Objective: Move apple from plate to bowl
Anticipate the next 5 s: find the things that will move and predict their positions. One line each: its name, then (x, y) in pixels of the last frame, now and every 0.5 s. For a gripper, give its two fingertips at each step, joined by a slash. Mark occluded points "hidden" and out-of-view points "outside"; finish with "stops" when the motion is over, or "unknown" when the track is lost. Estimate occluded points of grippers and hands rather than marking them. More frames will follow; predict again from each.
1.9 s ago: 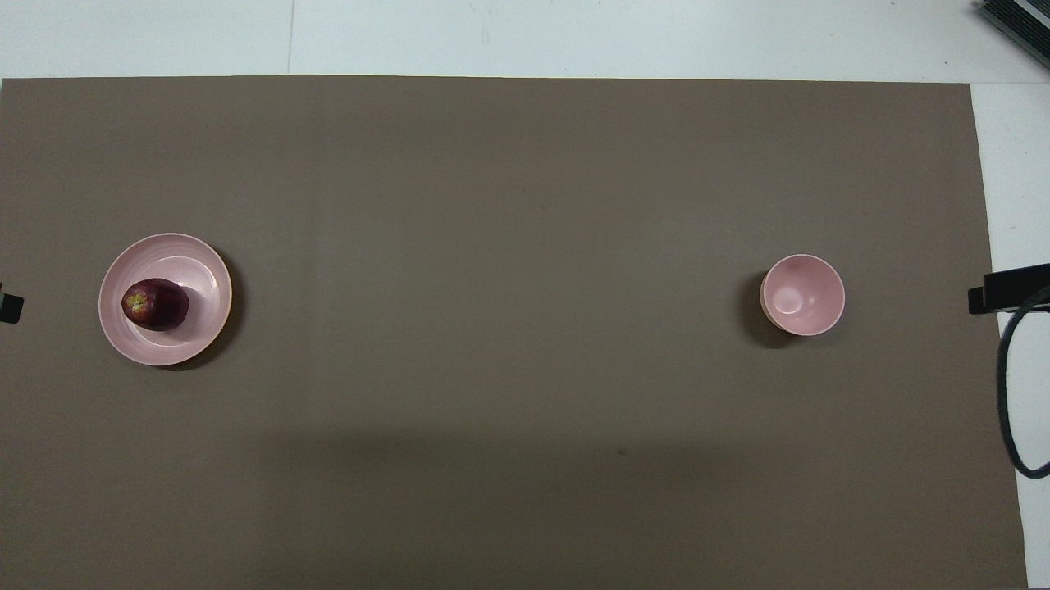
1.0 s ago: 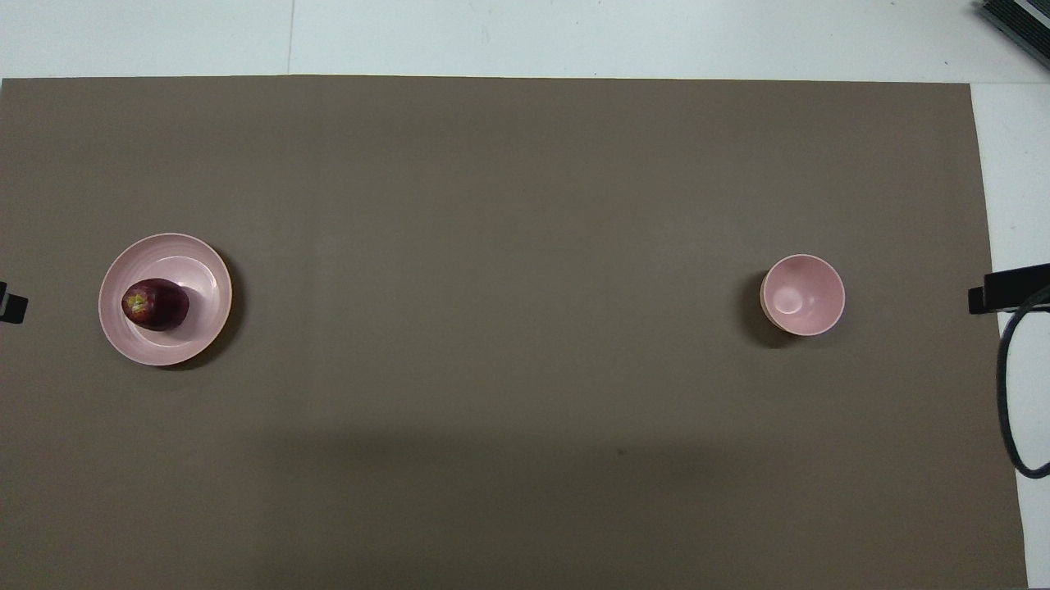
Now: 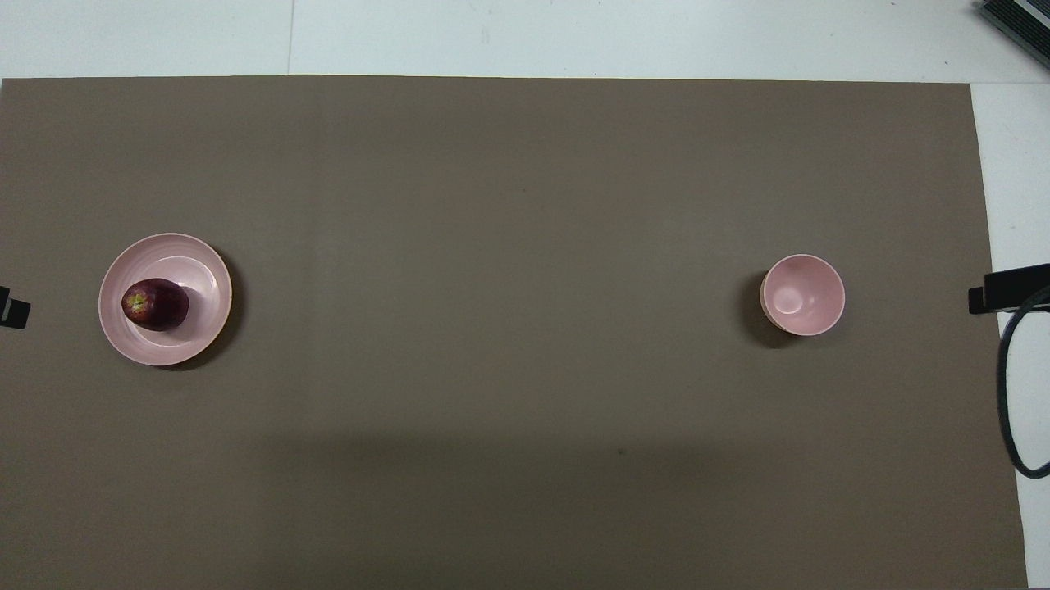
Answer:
robot's left gripper: (16, 315)/outside (22, 316)/outside (30, 317)/outside (34, 309)/outside (37, 310)/outside (50, 311)/outside (50, 311)/outside (48, 311)/outside (48, 311)/outside (52, 315)/outside (49, 321)/outside

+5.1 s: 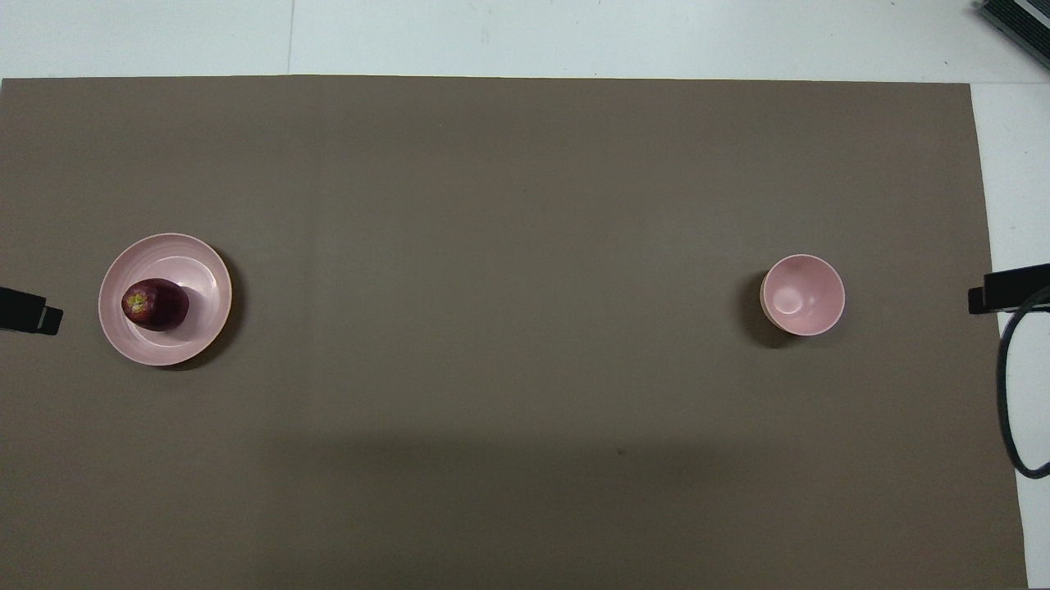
dark red apple: (156, 305) (156, 305) (156, 305) (156, 305) (156, 305) (156, 305) (160, 308) (216, 317) (338, 312) (425, 288) (493, 280)
robot's left gripper: (49, 321)/outside (66, 305)/outside (132, 306)/(58, 302) (153, 297)/(86, 295) (169, 295)/(107, 295) (164, 295)/(123, 296) (170, 301)/(130, 300) (254, 306)/(219, 307) (345, 296)/(319, 306) (409, 262)/(392, 280) (508, 254)/(487, 275)
robot's right gripper: outside/(980, 301) outside/(982, 301) outside/(962, 307) (1048, 312)/(947, 309) (1048, 310)/(947, 307) (1043, 309)/(943, 307) (1040, 309)/(940, 307) (961, 323)/(873, 313) (850, 366)/(776, 312) (747, 389)/(691, 308) (635, 347)/(603, 257)

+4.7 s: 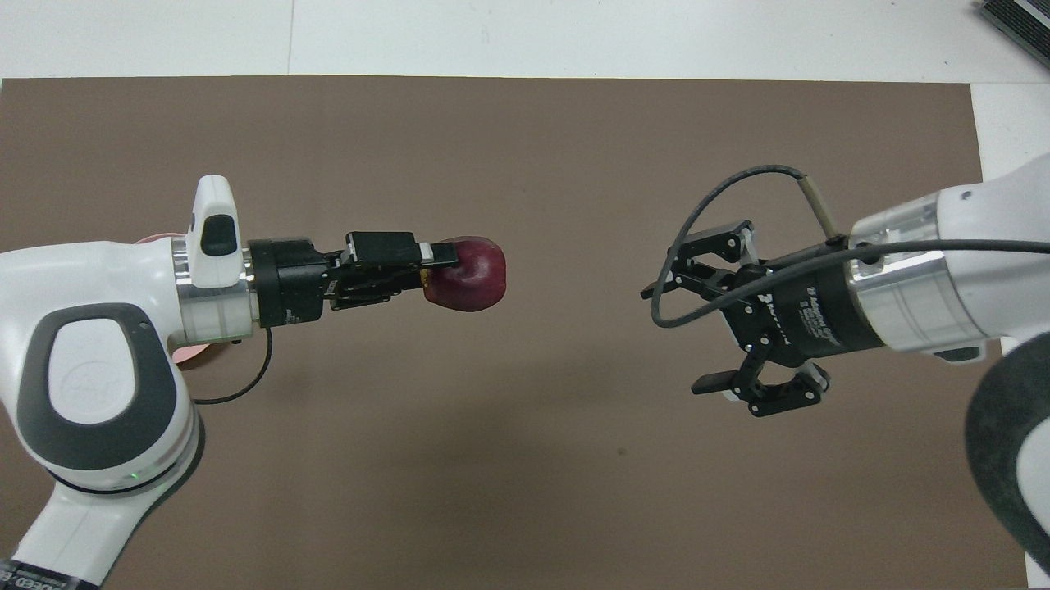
dark red apple: (464, 274) (517, 285) (559, 294) (557, 295) (556, 297) (553, 301) (550, 307) (550, 310) (624, 330) (734, 343) (776, 320)
robot's left gripper: (453, 251)/(436, 271) (536, 267)/(513, 287) (549, 273)/(525, 292) (545, 273)/(522, 294) (545, 275)/(522, 297) (546, 275)/(523, 298) (522, 243)/(492, 281) (504, 235)/(475, 275) (480, 267)/(430, 290) (339, 309)/(272, 312) (197, 277)/(109, 278)
robot's right gripper: (694, 380)/(647, 294) (608, 333)/(579, 246) (593, 337)/(563, 252) (587, 339)/(557, 256) (564, 347)/(532, 266) (557, 338)/(531, 270) (558, 346)/(531, 281) (558, 346)/(531, 281) (628, 359)/(585, 301) (756, 347)/(693, 316) (837, 291)/(782, 289)

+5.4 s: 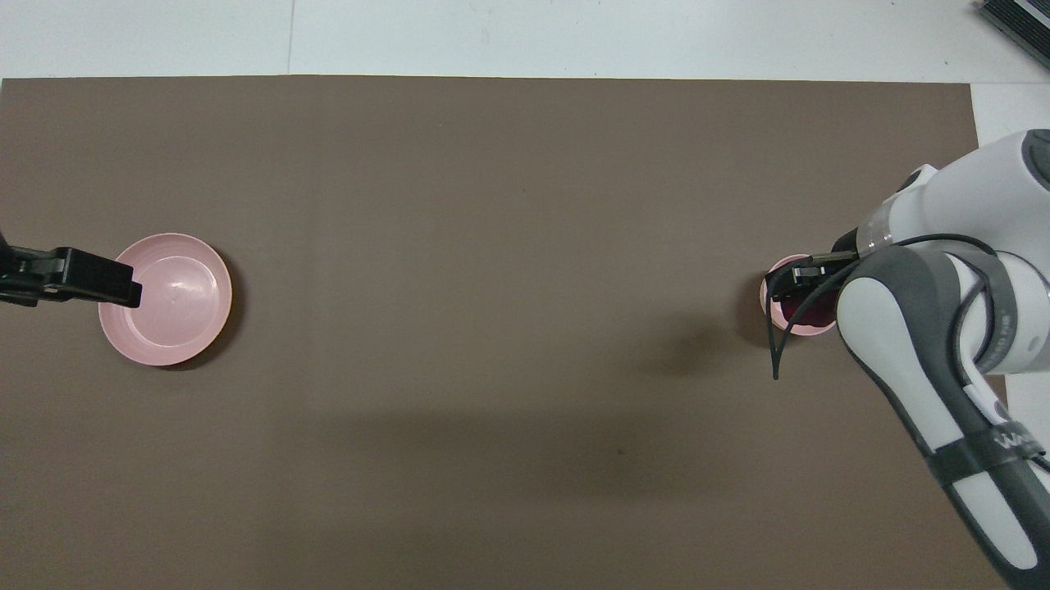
robot's left gripper: (116, 303)/(16, 303) (97, 306)/outside (88, 309)/outside stops
robot's right gripper: (834, 290)/(784, 293) (824, 288)/(776, 292) (829, 296)/(782, 300) (824, 299)/(778, 303) (823, 297)/(777, 301) (821, 296)/(775, 300) (821, 297)/(775, 300) (821, 297)/(775, 300) (825, 296)/(773, 300) (836, 288)/(778, 292) (914, 266)/(842, 271)

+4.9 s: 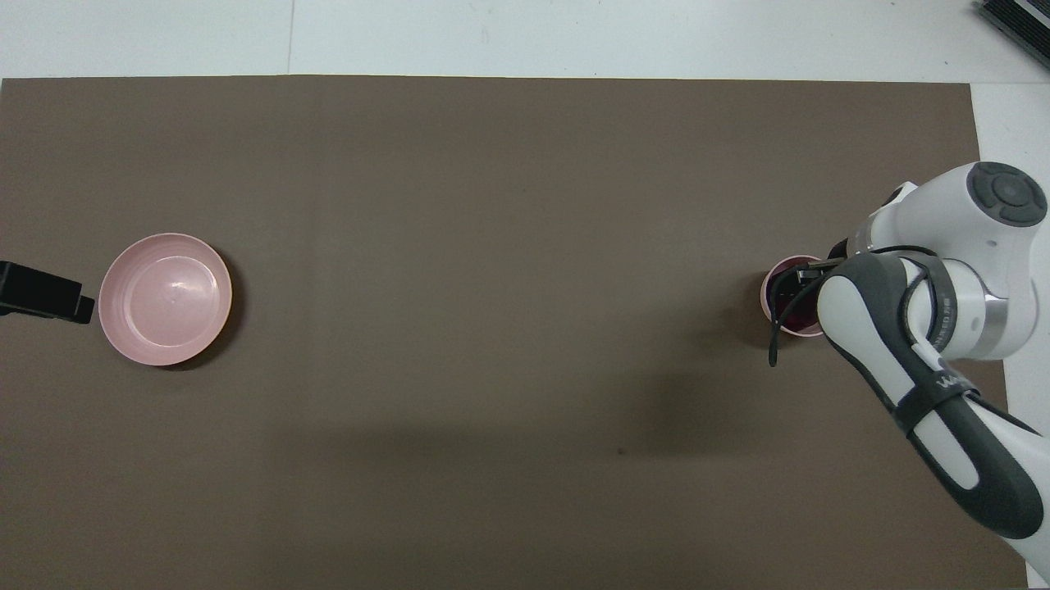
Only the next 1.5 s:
robot's right gripper: (888, 267)/(822, 273) (924, 282)/(843, 275) (908, 283)/(821, 272) outside/(980, 301)

